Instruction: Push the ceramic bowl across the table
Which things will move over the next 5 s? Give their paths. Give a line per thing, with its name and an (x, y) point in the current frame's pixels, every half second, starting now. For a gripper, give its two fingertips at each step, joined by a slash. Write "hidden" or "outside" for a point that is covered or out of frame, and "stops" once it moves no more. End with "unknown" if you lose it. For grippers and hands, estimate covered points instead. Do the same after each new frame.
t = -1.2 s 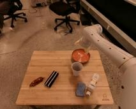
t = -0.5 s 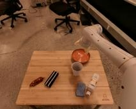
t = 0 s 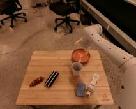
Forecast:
orange ceramic bowl: (81, 56) (81, 56) (81, 56) (81, 56) (81, 56) (78, 55) (72, 54) (67, 52) (64, 51) (62, 52) (62, 53)
robot's right gripper: (83, 52)/(72, 44) (83, 52)/(72, 44) (83, 53)/(72, 44) (83, 54)/(73, 47) (86, 55)/(76, 49) (86, 57)/(76, 51) (82, 58)/(72, 54) (79, 57)/(69, 54) (75, 58)/(64, 55) (73, 59)/(61, 57) (71, 60)/(60, 58)

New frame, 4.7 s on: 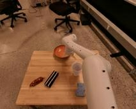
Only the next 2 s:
orange ceramic bowl: (62, 52) (62, 54) (61, 55) (62, 58) (62, 58)
robot's right gripper: (72, 59)/(61, 57) (70, 61)/(59, 60) (70, 63)/(59, 62) (73, 66)/(61, 64) (73, 66)/(61, 64)

